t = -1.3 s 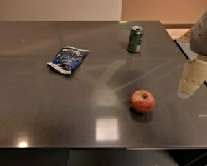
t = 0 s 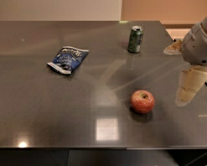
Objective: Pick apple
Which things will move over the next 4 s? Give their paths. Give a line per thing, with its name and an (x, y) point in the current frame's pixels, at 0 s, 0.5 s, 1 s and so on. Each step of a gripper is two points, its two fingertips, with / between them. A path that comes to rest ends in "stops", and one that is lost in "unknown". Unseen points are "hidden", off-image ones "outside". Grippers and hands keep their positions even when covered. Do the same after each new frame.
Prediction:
red apple: (143, 102) (143, 102) (143, 102) (143, 102) (143, 102) (143, 99) (144, 97) (142, 85) (141, 68)
robot gripper: (164, 52)/(180, 105) (155, 65)/(173, 117) (147, 74)/(166, 124) (141, 77)/(158, 126) (136, 77)/(153, 126) (136, 81)/(149, 117) (137, 85)/(145, 109) (135, 73)/(144, 96) (134, 57)/(143, 80)

